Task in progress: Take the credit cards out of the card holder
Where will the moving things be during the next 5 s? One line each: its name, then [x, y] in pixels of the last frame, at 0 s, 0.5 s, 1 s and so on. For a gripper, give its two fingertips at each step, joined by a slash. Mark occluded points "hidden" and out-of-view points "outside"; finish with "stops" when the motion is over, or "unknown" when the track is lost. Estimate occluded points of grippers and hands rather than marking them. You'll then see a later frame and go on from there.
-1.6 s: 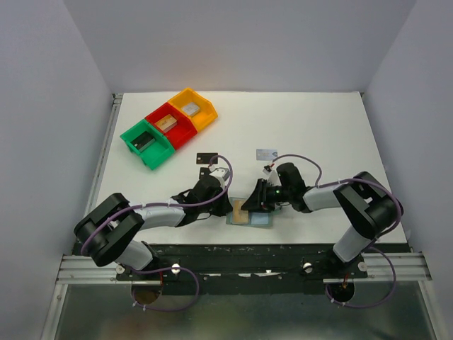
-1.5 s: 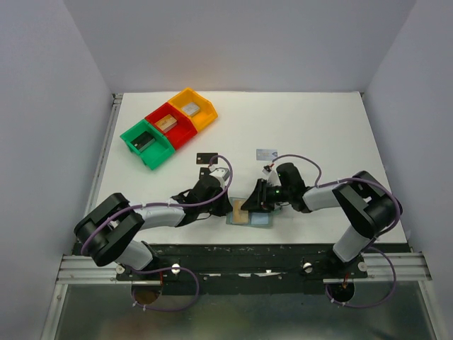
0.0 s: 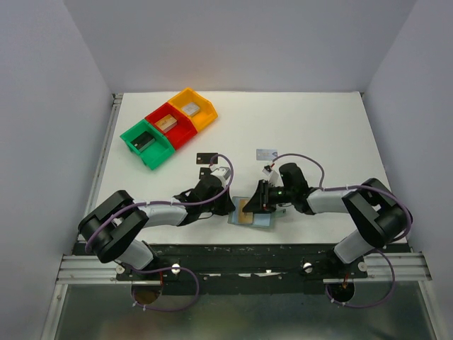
gold credit card: [246, 211] [247, 210] [248, 210] [251, 208] [259, 208] [267, 198] [261, 199] [249, 215] [247, 216] [237, 199] [222, 182]
robot's left gripper: [235, 208]/[235, 208] [235, 207]/[235, 207] [235, 207]/[235, 207] [235, 207]/[235, 207] [235, 207]/[235, 207] [226, 203]/[237, 205] [221, 173]/[234, 182] [234, 193]/[235, 206] [239, 209]/[239, 210] [232, 198]/[232, 198] [213, 182]/[213, 182]
robot's right gripper: [243, 210]/[246, 211] [245, 210]/[248, 212] [247, 209]/[250, 210] [250, 208]/[251, 208] [260, 209]/[260, 209] [270, 195]/[270, 195] [260, 202]/[260, 202] [249, 215]/[249, 215] [245, 217]/[245, 217] [249, 197]/[255, 189] [241, 187]/[245, 185]

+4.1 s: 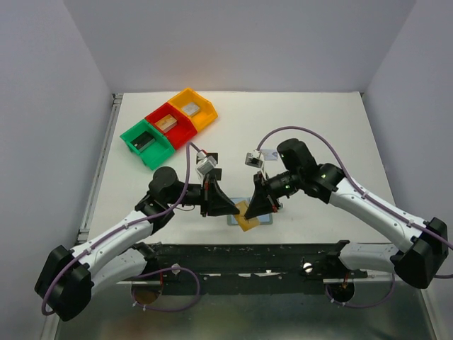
gold credit card: [247, 215] [235, 195] [219, 178] [219, 177] [220, 178] [228, 170] [239, 160] [241, 158] [237, 160] stops
robot's left gripper: [240, 210]/[240, 210] [227, 193]/[227, 193] [212, 179]/[212, 179] [212, 178]/[212, 178] [213, 178]/[213, 178] [211, 177]/[214, 181] [180, 176]/[193, 171] [182, 185]/[197, 181] [184, 186]/[200, 183] [186, 187]/[201, 184] [192, 193]/[211, 190]
robot's right gripper: [245, 216]/[245, 216] [251, 190]/[258, 184] [238, 185]/[241, 183] [234, 184]/[234, 183] [232, 184]/[233, 183] [233, 182]/[233, 182] [252, 156]/[252, 156] [247, 158]/[247, 158] [245, 160]/[245, 160] [249, 159]/[254, 160] [265, 180]/[281, 182]

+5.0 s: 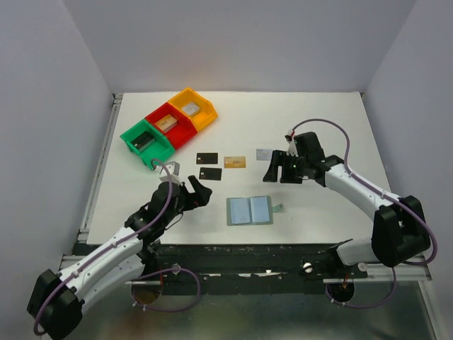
robot's left gripper: [192, 193]/[210, 190] [213, 193]/[232, 194] [217, 193]/[234, 194] [228, 200]/[240, 202] [225, 204]/[238, 206] [226, 208]/[239, 210] [236, 208]/[247, 212] [239, 209]/[250, 214] [242, 205]/[252, 210] [227, 206]/[240, 209] [228, 192]/[236, 194]
robot's right gripper: [265, 179]/[280, 181] [275, 201]/[284, 203] [276, 206]/[276, 206] [271, 208]/[271, 208] [270, 208]/[270, 208] [269, 208]/[269, 208] [267, 208]/[267, 208] [267, 208]/[267, 208] [268, 208]/[268, 208] [272, 202]/[278, 203] [261, 189]/[267, 189]

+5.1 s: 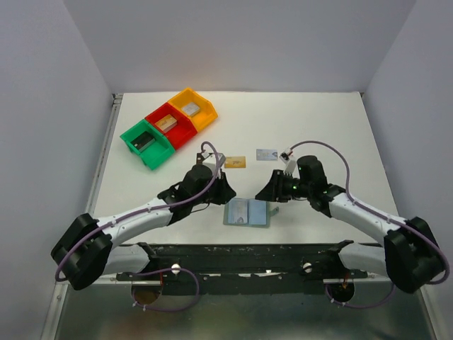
robot's left gripper: [234, 192]/[235, 193] [235, 200]/[235, 200] [232, 205]/[232, 205] stops
robot's right gripper: [256, 196]/[261, 197] [246, 207]/[250, 208] [244, 211]/[249, 212] [243, 210]/[246, 211] [241, 209]/[244, 210] [239, 210]/[242, 211] [237, 209]/[240, 210] [237, 209]/[240, 211] [239, 209]/[242, 210] [240, 209]/[243, 210] [242, 208]/[245, 209]

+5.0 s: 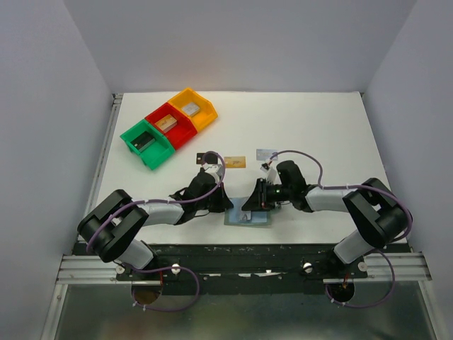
silver credit card: [245, 210] [246, 209] [250, 209] [256, 207] [263, 198] [260, 194] [252, 206] [248, 214] [247, 213] [239, 195] [228, 177]
robot's left gripper: [233, 204]/[233, 204] [232, 204]/[232, 204] [232, 204]/[232, 204] [232, 205]/[232, 205] [229, 207]/[229, 207] [223, 188]/[236, 191] [228, 183]/[234, 195] [237, 199]/[238, 206] [240, 206]/[240, 206] [230, 191]/[230, 191] [213, 175]/[213, 175]
robot's right gripper: [242, 208]/[245, 209] [245, 207]/[247, 208] [249, 208]/[249, 208] [255, 207]/[255, 207] [264, 199]/[264, 199] [264, 192]/[264, 192] [249, 213]/[249, 213] [247, 215]/[247, 215] [247, 216]/[247, 216] [253, 193]/[261, 184] [245, 185]/[250, 181]

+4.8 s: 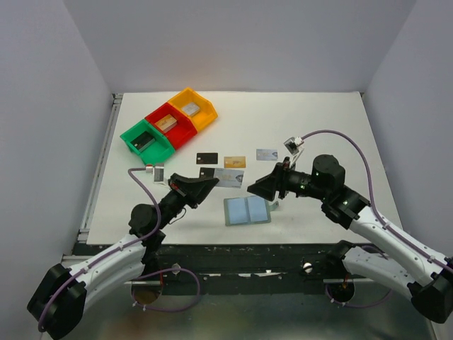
silver credit card: [229, 178] [228, 177] [227, 176] [235, 170] [253, 164] [267, 169] stops
robot's left gripper: [217, 177]/[217, 177] [212, 175]/[212, 175] [213, 175]/[213, 175] [214, 175]/[214, 175] [198, 168]/[202, 172] [196, 183]/[208, 180] [197, 185]/[210, 182] stops
robot's right gripper: [248, 187]/[255, 182] [241, 181]/[243, 177] [237, 181]/[237, 179] [237, 180]/[237, 180] [265, 166]/[265, 166] [272, 170]/[272, 170] [273, 172]/[273, 172] [272, 171]/[272, 171] [272, 170]/[274, 170] [274, 169]/[276, 170] [281, 163]/[286, 166]

